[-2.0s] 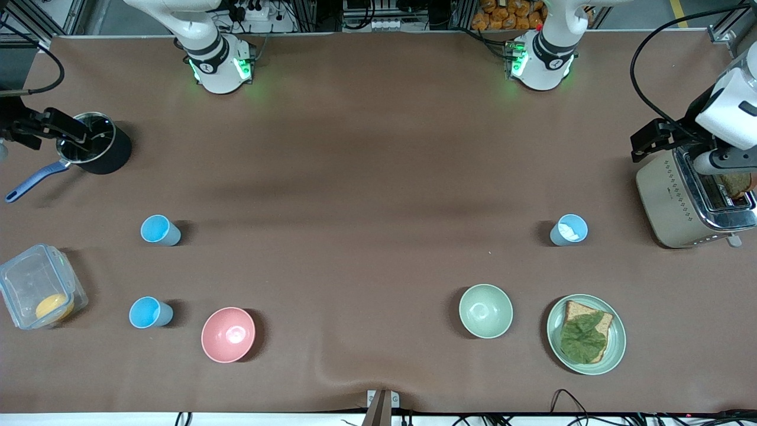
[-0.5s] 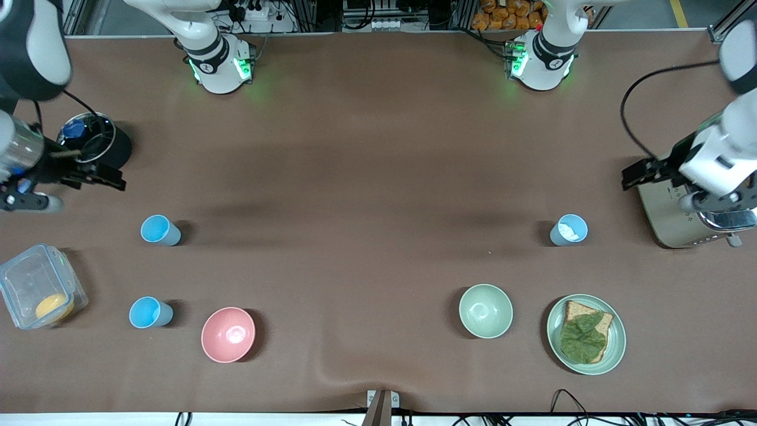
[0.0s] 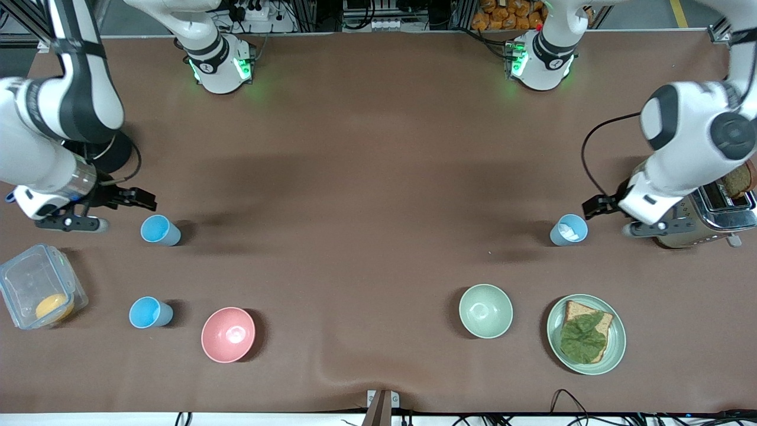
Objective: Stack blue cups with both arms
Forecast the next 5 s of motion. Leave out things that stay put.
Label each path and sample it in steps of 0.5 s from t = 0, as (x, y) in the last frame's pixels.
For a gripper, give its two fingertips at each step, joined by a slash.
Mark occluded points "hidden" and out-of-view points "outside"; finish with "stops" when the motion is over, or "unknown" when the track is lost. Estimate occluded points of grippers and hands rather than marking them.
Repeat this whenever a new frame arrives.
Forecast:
blue cup: (160, 231) (160, 231) (160, 231) (160, 231) (160, 231) (160, 229) (160, 226) (156, 221) (204, 208) (269, 193) (329, 178)
pale blue cup with white inside: (569, 230) (569, 230) (569, 230) (526, 227) (428, 199) (399, 191) (382, 187) stops
robot's left gripper: (587, 217)/(624, 214) (571, 229)/(599, 226) (576, 232)/(581, 231) (537, 228)/(538, 228) (440, 199)/(441, 199) (399, 184)/(400, 183) (385, 187)/(396, 185) (395, 199)/(427, 188) (492, 213)/(532, 200) (562, 211)/(607, 198) (622, 193)/(671, 185)
robot's right gripper: (118, 206)/(153, 207) (116, 218)/(149, 219) (127, 223)/(159, 223) (134, 223)/(165, 224) (139, 227)/(167, 227) (153, 228)/(158, 228) (150, 229)/(152, 228) (140, 224)/(142, 224) (184, 222)/(186, 222) (265, 198)/(267, 198) (320, 174)/(322, 175)

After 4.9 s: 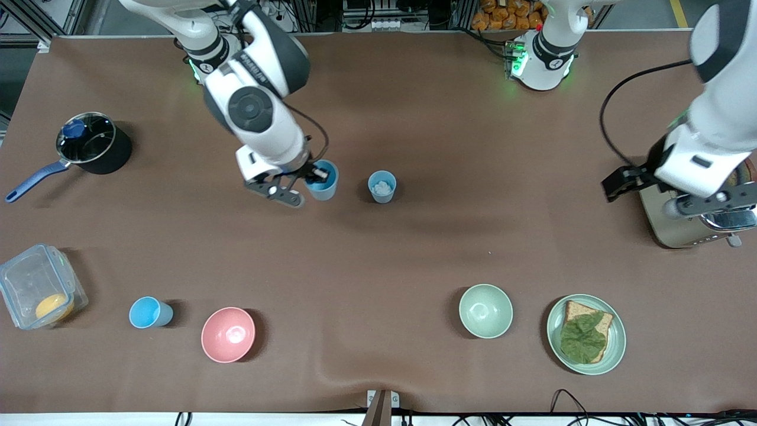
blue cup: (322, 180) (361, 173) (382, 169) (383, 173) (384, 176) stops
robot's left gripper: (611, 197)/(659, 188) (653, 177)/(703, 172) (658, 172)/(708, 169) (658, 165)/(709, 162) (653, 157)/(704, 155) stops
robot's right gripper: (311, 178)/(312, 179) (349, 170)/(350, 171) (371, 164)/(373, 165) (373, 165)/(374, 166) (376, 168)/(377, 169) (374, 170)/(375, 171) (367, 171)/(374, 177) (358, 162)/(381, 185) (316, 165)/(344, 187) (234, 184)/(269, 198) (159, 200)/(198, 207)

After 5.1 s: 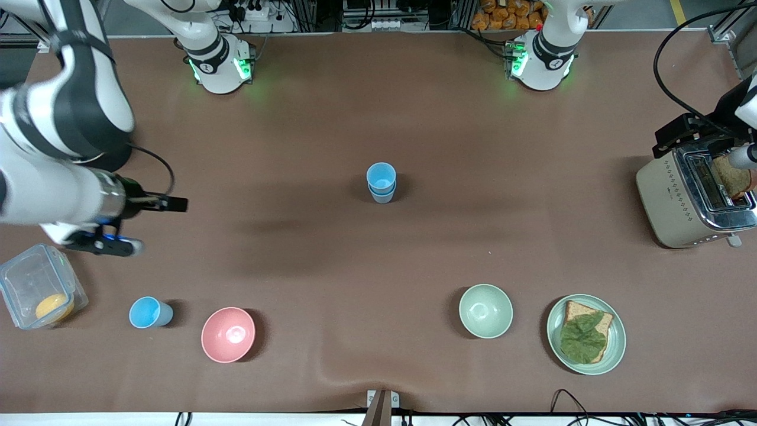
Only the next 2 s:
robot's right gripper: (146, 199)/(185, 204) (72, 188)/(117, 186) (37, 169)/(85, 166) (29, 156)/(78, 158) (31, 156)/(80, 159)

